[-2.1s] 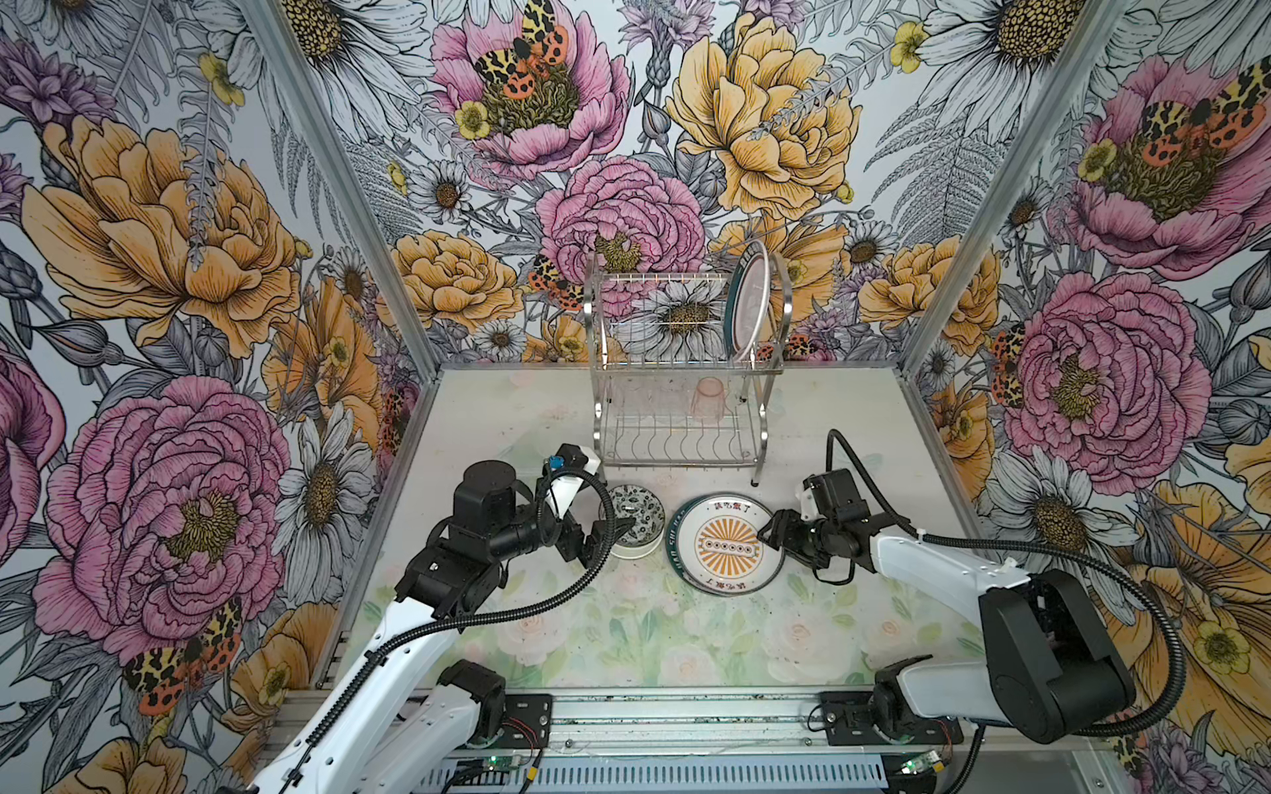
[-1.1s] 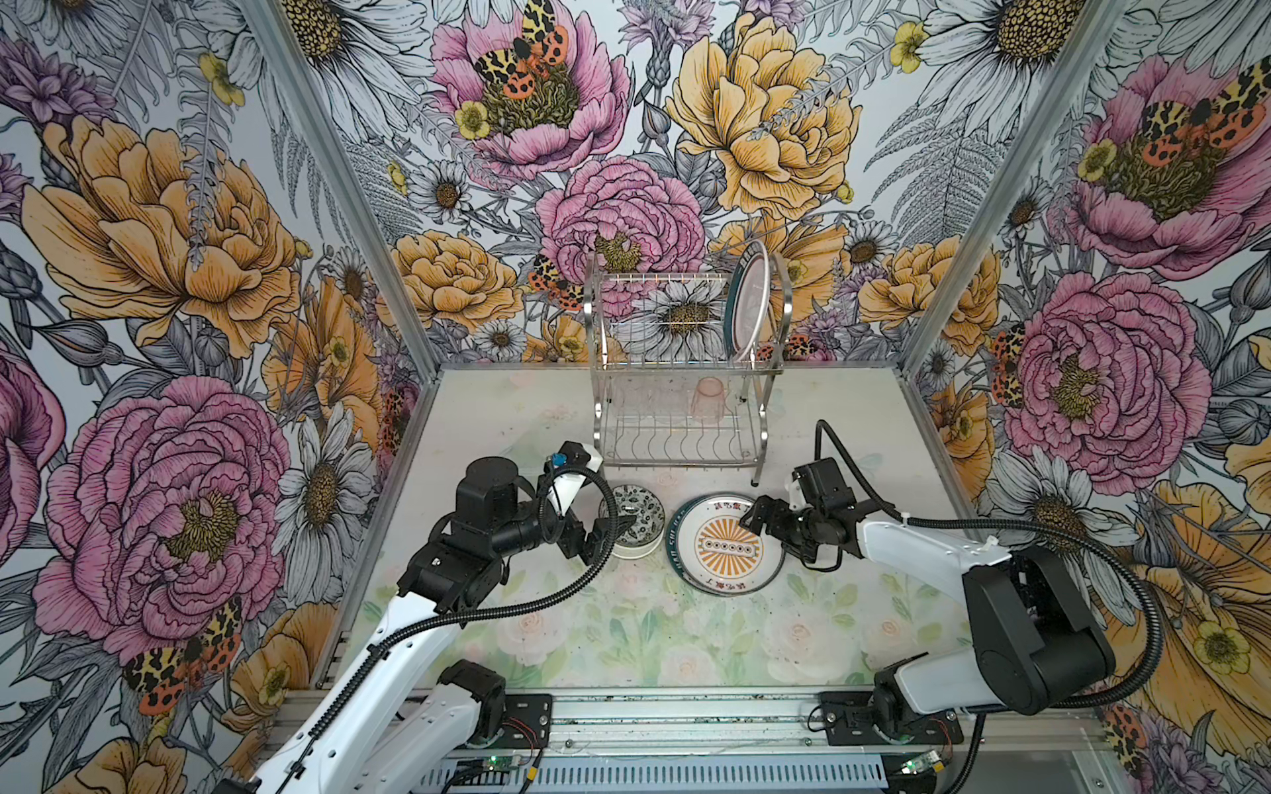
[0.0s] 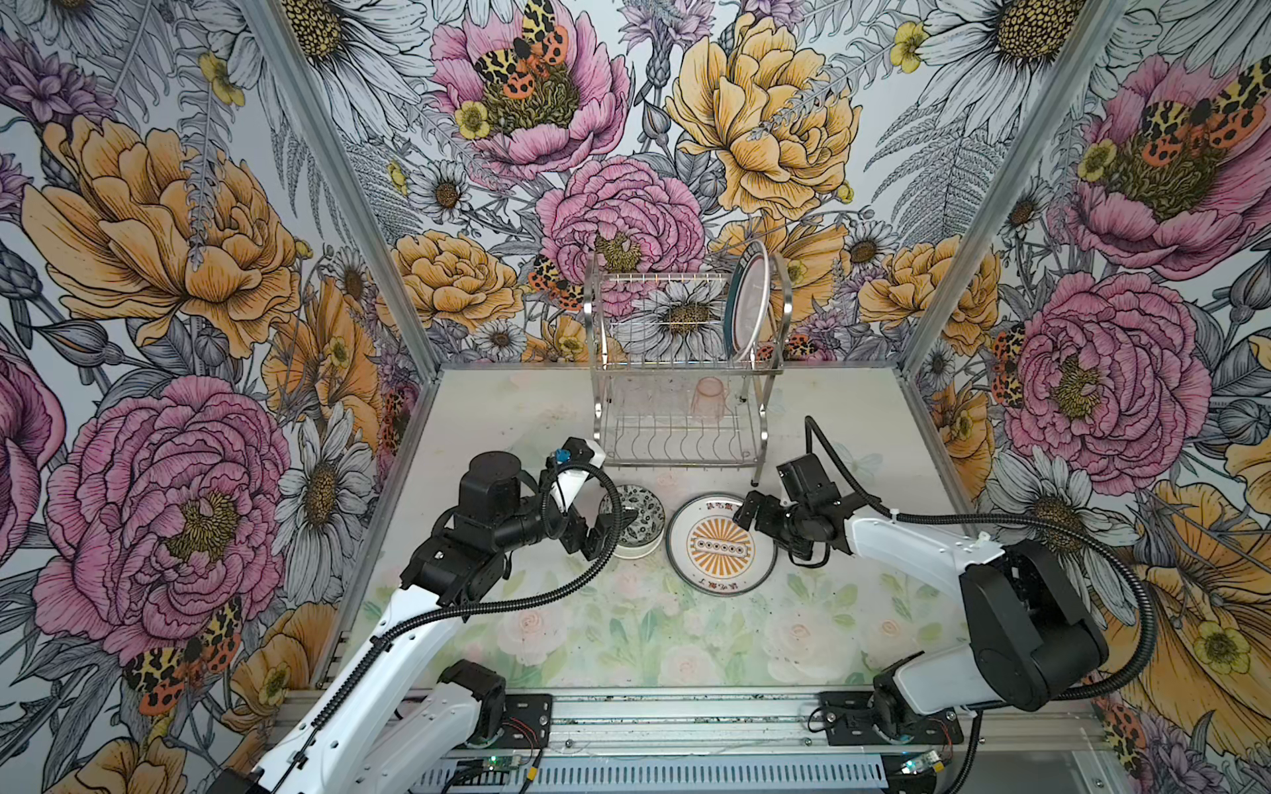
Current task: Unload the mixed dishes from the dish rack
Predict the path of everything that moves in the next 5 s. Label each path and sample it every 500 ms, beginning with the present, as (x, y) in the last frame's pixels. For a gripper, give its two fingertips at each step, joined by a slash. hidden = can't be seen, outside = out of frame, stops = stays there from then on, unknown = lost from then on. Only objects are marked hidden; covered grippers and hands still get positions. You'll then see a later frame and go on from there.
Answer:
white plate with teal and red rim: (747, 300) (747, 300) (747, 300) (747, 299) (747, 298) (752, 283) (757, 269) (763, 254) (690, 274) (588, 399) (587, 491)
robot's left gripper: (602, 470)/(635, 514) (620, 410)/(662, 453) (691, 325)/(739, 365) (732, 319)/(767, 345) (752, 319)/(765, 328) (759, 317)/(763, 319) (760, 316)/(764, 318) (763, 291)/(767, 293) (684, 329)/(689, 333) (587, 455)/(591, 459) (583, 538)/(585, 542)
robot's right gripper: (735, 519)/(777, 541) (752, 487)/(797, 499) (792, 491)/(844, 480) (805, 479)/(859, 462) (802, 474)/(856, 456) (803, 471)/(858, 454) (802, 469)/(857, 453) (795, 466)/(848, 451) (782, 459)/(830, 454) (762, 424)/(803, 432) (749, 437)/(785, 450)

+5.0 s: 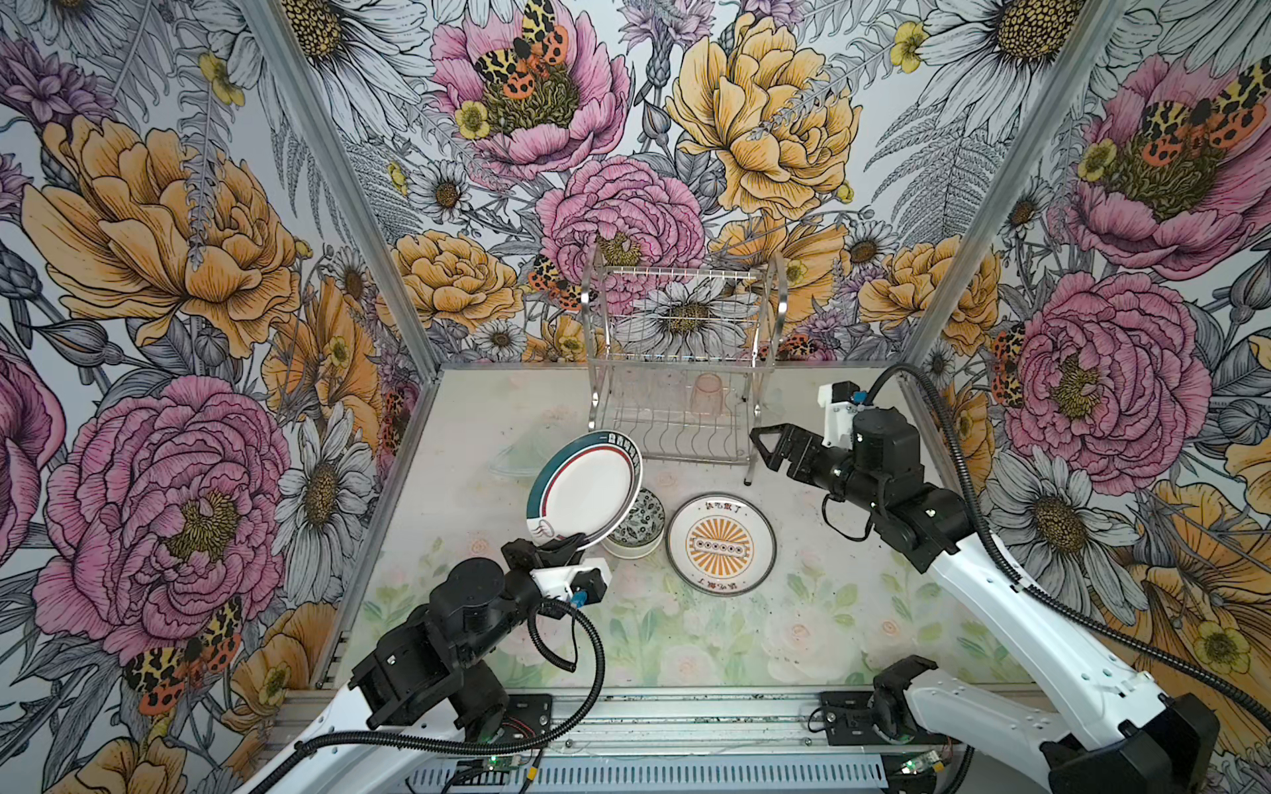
white plate with teal and red rim: (586, 490) (610, 502) (634, 497) (641, 494) (669, 487) (720, 490) (736, 521) (729, 531) (731, 538) (729, 540) (721, 544)
robot's left gripper: (583, 535)/(584, 539) (602, 543)/(602, 546) (628, 535)/(628, 539) (632, 535)/(631, 538) (626, 502)/(633, 553) (575, 468)/(618, 520) (597, 484)/(631, 528) (599, 485)/(632, 527) (605, 489)/(637, 529) (605, 483)/(638, 523) (597, 476)/(634, 514)
robot's right gripper: (751, 434)/(787, 447) (699, 473)/(731, 482) (681, 478)/(702, 486) (686, 480)/(691, 483) (708, 472)/(710, 473) (767, 487)/(769, 488) (781, 516)/(784, 517) (767, 521)/(772, 524) (767, 524)/(781, 531) (766, 531)/(784, 540) (756, 523)/(780, 533)

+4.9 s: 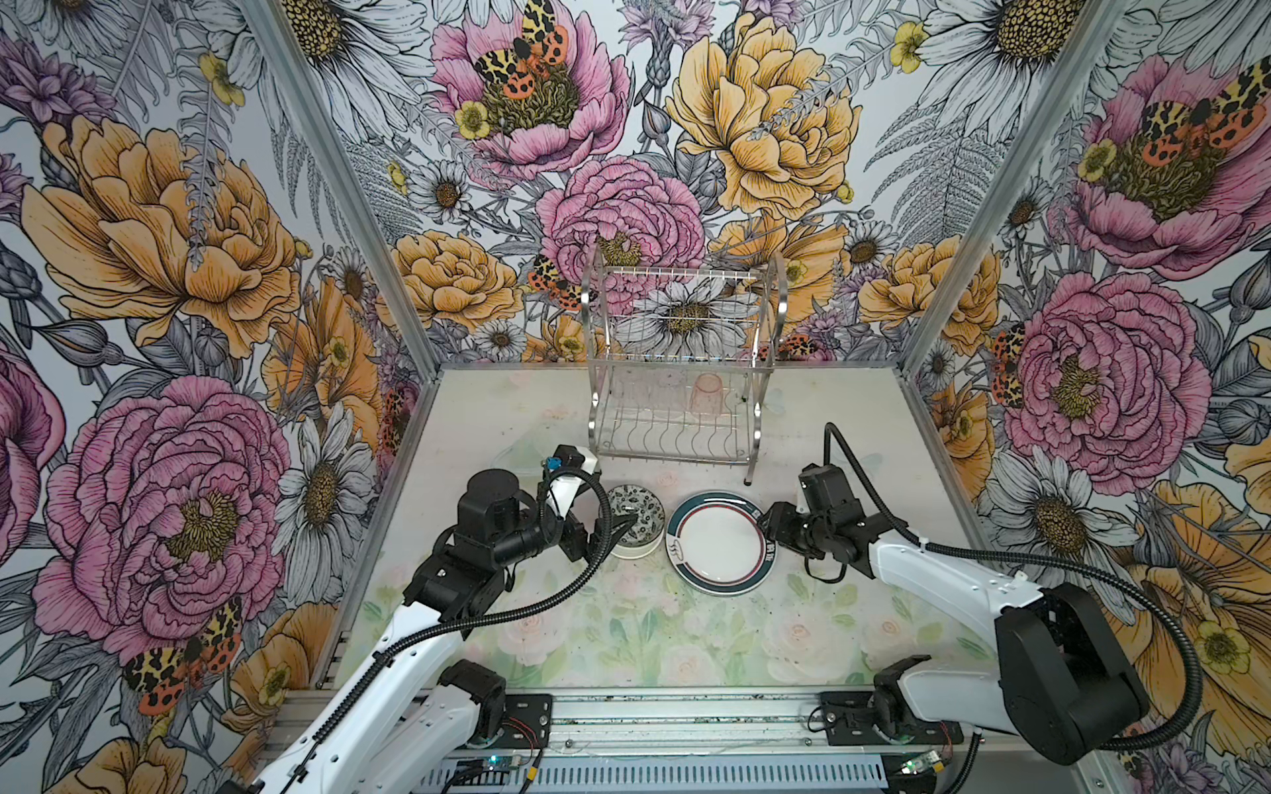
robot's left gripper: (599, 479)/(635, 517) (573, 442)/(618, 465) (565, 438)/(609, 446) (574, 428)/(606, 429) (587, 424)/(598, 424) (592, 431)/(599, 431) (594, 440)/(601, 440) stops
robot's right gripper: (757, 524)/(779, 534) (749, 503)/(788, 511) (731, 488)/(778, 478) (728, 486)/(774, 471) (730, 481)/(777, 467) (735, 481)/(784, 467) (729, 486)/(778, 465) (701, 464)/(744, 441) (692, 437)/(732, 416) (691, 423)/(730, 404) (693, 410)/(731, 390)

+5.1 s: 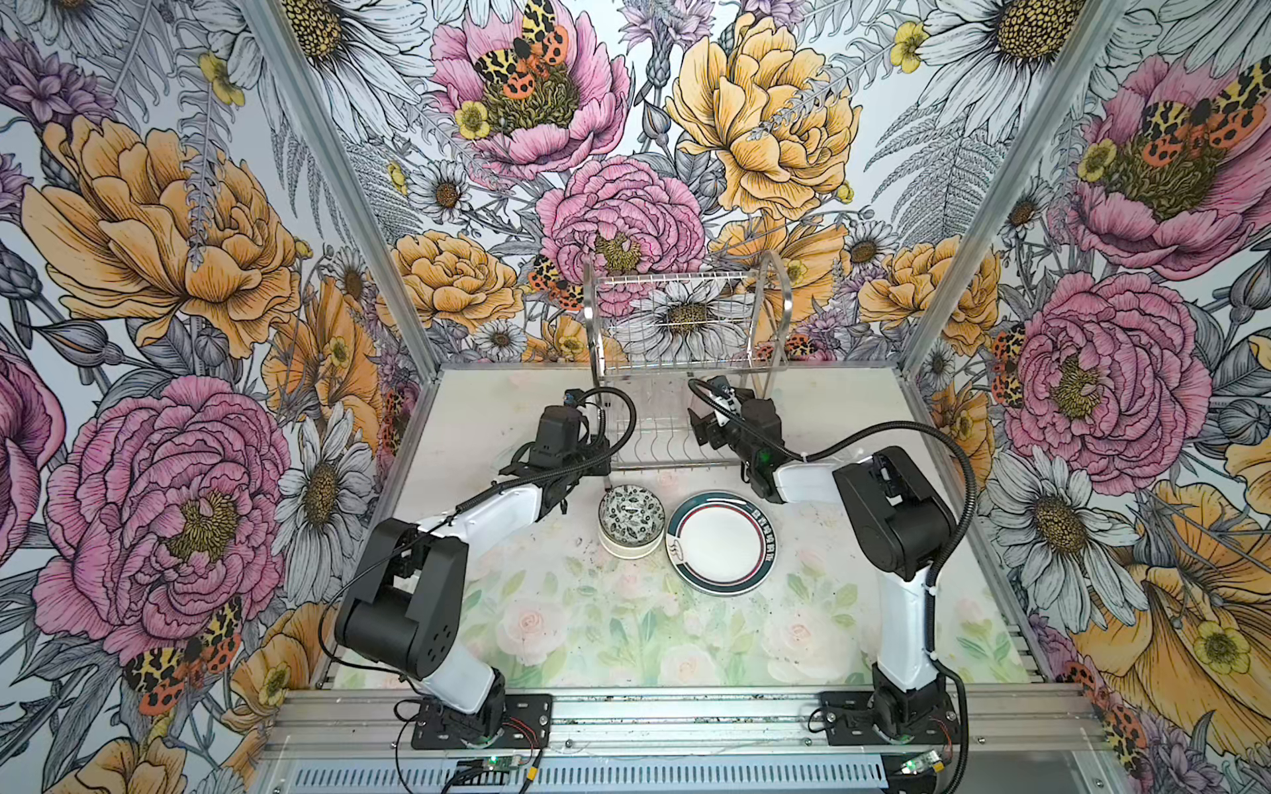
robot's left gripper: (600, 444)/(607, 444) (599, 448)/(606, 447) (598, 448)/(605, 448) (598, 448)/(605, 448) (597, 446)/(606, 446) (600, 431)/(607, 431) (590, 428)/(617, 425) (561, 422)/(606, 420) (624, 439)/(646, 436) (667, 417)/(679, 414) (686, 421)/(693, 420)
robot's right gripper: (692, 408)/(730, 388) (689, 402)/(725, 380) (689, 402)/(713, 382) (688, 405)/(711, 387) (691, 408)/(715, 391) (694, 406)/(718, 389) (691, 406)/(715, 388) (693, 419)/(718, 404) (709, 408)/(725, 406) (706, 405)/(717, 408) (703, 406)/(714, 409)

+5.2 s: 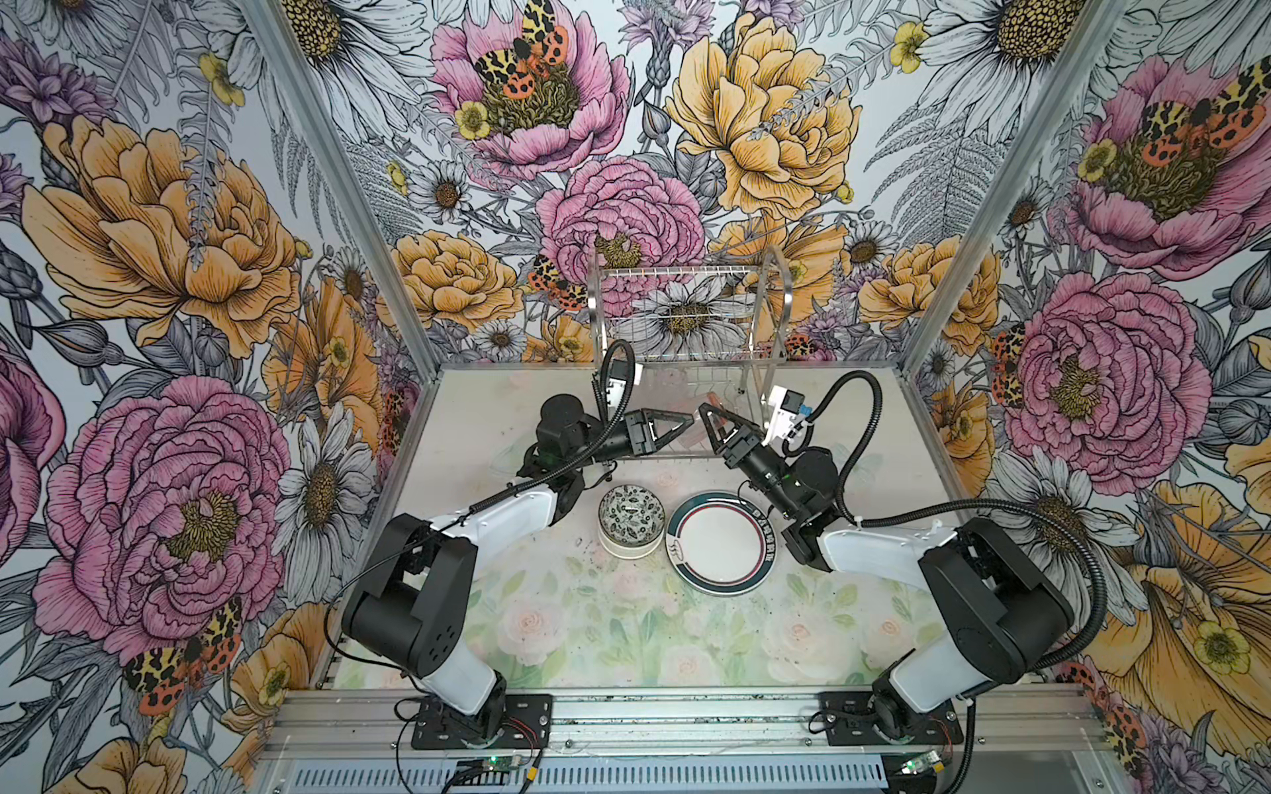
translucent pink cup: (699, 419) (695, 417) (665, 414) (626, 411) hidden hidden hidden (496, 449) (498, 453) (498, 453) hidden
robot's left gripper: (688, 421)/(693, 420) (693, 417)/(693, 417) (676, 424)/(677, 424) (576, 420)/(579, 420) (506, 413)/(508, 412) (509, 436)/(512, 435) (512, 447)/(514, 447) (507, 454)/(513, 454) (497, 449)/(520, 449) (488, 400)/(528, 400) (511, 412)/(565, 416)
robot's right gripper: (703, 406)/(713, 409) (706, 398)/(711, 403) (708, 395)/(727, 397) (697, 432)/(737, 410) (672, 477)/(712, 437) (666, 488)/(705, 446) (667, 487)/(707, 445) (667, 487)/(707, 445) (667, 485)/(708, 444) (676, 476)/(720, 437) (702, 463)/(750, 430)

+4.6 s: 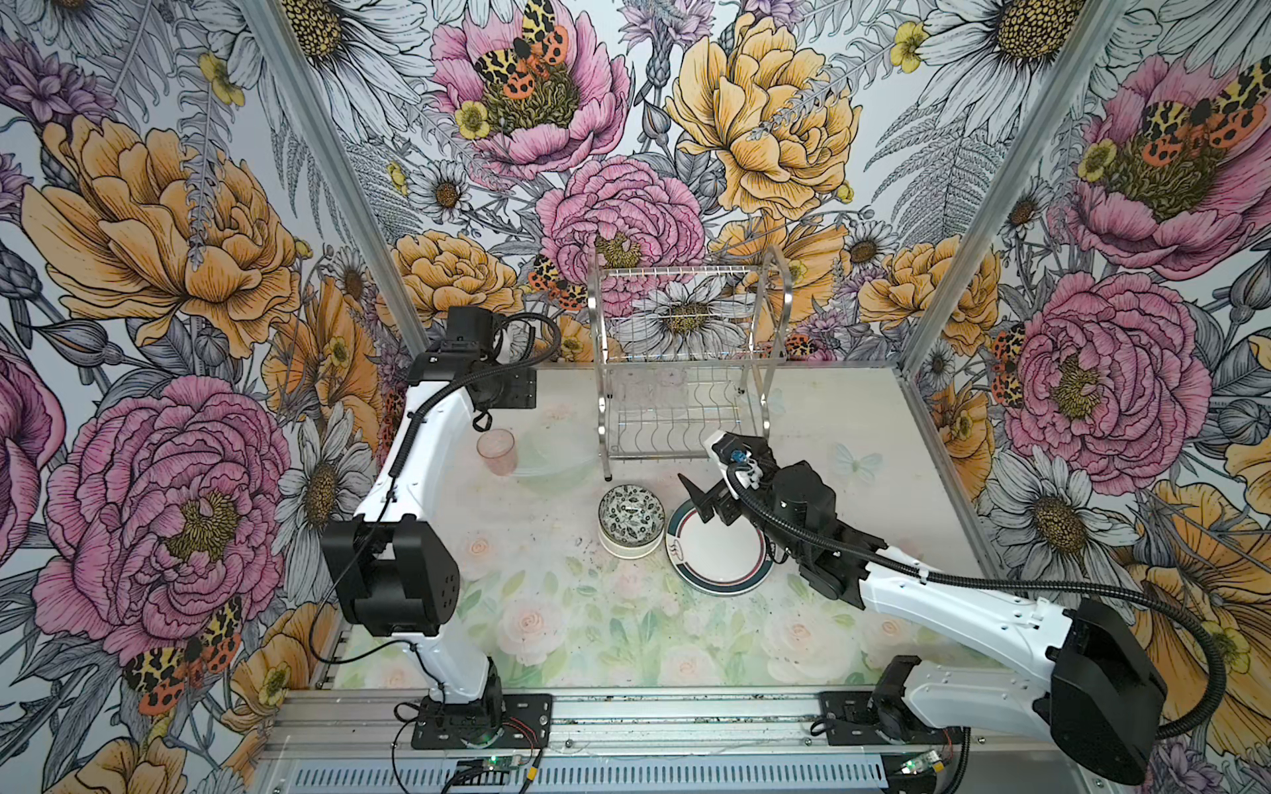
robot's left gripper: (494, 392)/(535, 392) (517, 422)/(570, 429) (572, 446)/(608, 457) (593, 442)/(620, 450) (600, 437)/(619, 442) stops
robot's right gripper: (680, 476)/(725, 437) (705, 463)/(752, 431) (696, 471)/(736, 440) (683, 450)/(719, 418) (679, 438)/(712, 407) (673, 422)/(704, 391) (667, 412)/(697, 380) (664, 398)/(691, 366) (657, 397)/(680, 362) (653, 420)/(672, 385) (651, 400)/(671, 371)

